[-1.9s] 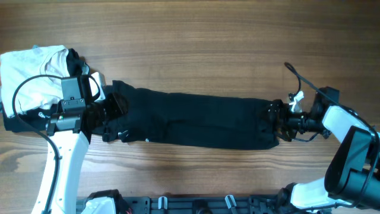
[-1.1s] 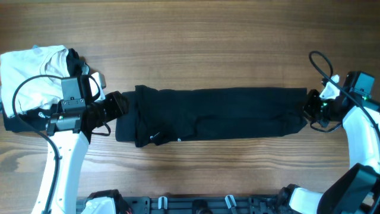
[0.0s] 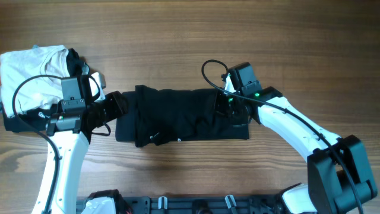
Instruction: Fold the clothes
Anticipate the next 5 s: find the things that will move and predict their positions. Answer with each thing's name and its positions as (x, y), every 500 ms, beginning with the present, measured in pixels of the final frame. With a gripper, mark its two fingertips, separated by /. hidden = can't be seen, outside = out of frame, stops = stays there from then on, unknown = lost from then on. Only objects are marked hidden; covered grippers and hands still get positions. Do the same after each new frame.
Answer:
black shirt: (182, 115) (182, 115) (182, 115) (182, 115) (182, 115) (182, 115) (176, 117) (168, 118) (168, 118) (168, 118) (190, 115)
robot's right gripper: (206, 106)/(208, 107) (220, 107)/(221, 107) (196, 93)/(196, 93) (187, 122)/(187, 122) (216, 121)/(216, 121) (190, 128)/(190, 128) (191, 125)/(191, 125) (198, 119)/(198, 119) (204, 116)/(207, 116) (223, 119)/(234, 120) (256, 105)/(263, 108)

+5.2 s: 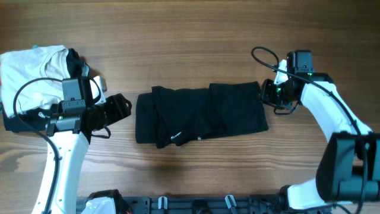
black shirt: (201, 113) (201, 113) (201, 113) (201, 113) (203, 113) (198, 113) (193, 112) (189, 111) stops
robot's left gripper: (112, 112)/(130, 104) (119, 117)/(136, 109) (118, 116)/(137, 107) (141, 119)/(160, 114) (162, 116)/(169, 116) (149, 123)/(149, 123) (141, 93)/(142, 93) (191, 102)/(193, 103) (175, 87)/(178, 88) (207, 107)/(207, 107) (170, 92)/(170, 93)
robot's right gripper: (256, 97)/(264, 100) (259, 104)/(273, 111) (222, 116)/(223, 115) (217, 122)/(217, 122) (217, 122)/(217, 122) (223, 115)/(234, 114) (240, 100)/(254, 102) (240, 99)/(254, 101) (240, 99)/(255, 101) (239, 99)/(254, 101) (206, 98)/(212, 96)

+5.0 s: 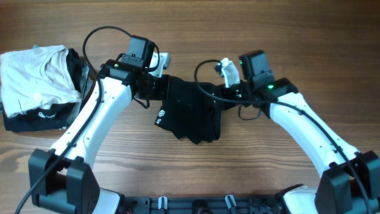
black shirt: (189, 109) (192, 110) (191, 112) (190, 113) (144, 95) (53, 59) (42, 69) (42, 72) stops
robot's left gripper: (170, 92)/(170, 93) (158, 105)/(158, 105) (156, 97)/(176, 95) (181, 105)/(183, 105) (146, 79)/(147, 79) (23, 64)/(25, 63) outside (23, 85)/(23, 85) (39, 52)/(71, 43) (75, 88)/(116, 91) (75, 88)/(115, 91)
robot's right gripper: (206, 98)/(212, 96) (210, 112)/(213, 113) (209, 111)/(214, 113) (209, 112)/(214, 114) (220, 96)/(232, 98) (221, 94)/(234, 98) (222, 95)/(235, 99) (225, 94)/(237, 97) (239, 70)/(266, 65) (247, 74)/(280, 67) (263, 65)/(297, 68)

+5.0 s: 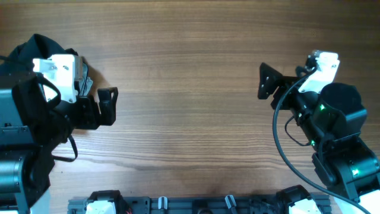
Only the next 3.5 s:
robot's left gripper: (75, 88)/(115, 91) (74, 88)/(115, 91) (74, 88)/(115, 91) (74, 88)/(115, 91) (66, 82)/(110, 85) (88, 109)/(122, 111) (99, 113)/(129, 114) (99, 113)/(129, 114)
robot's right gripper: (263, 65)/(297, 68) (286, 89)/(320, 93) (277, 108)/(308, 110) stops

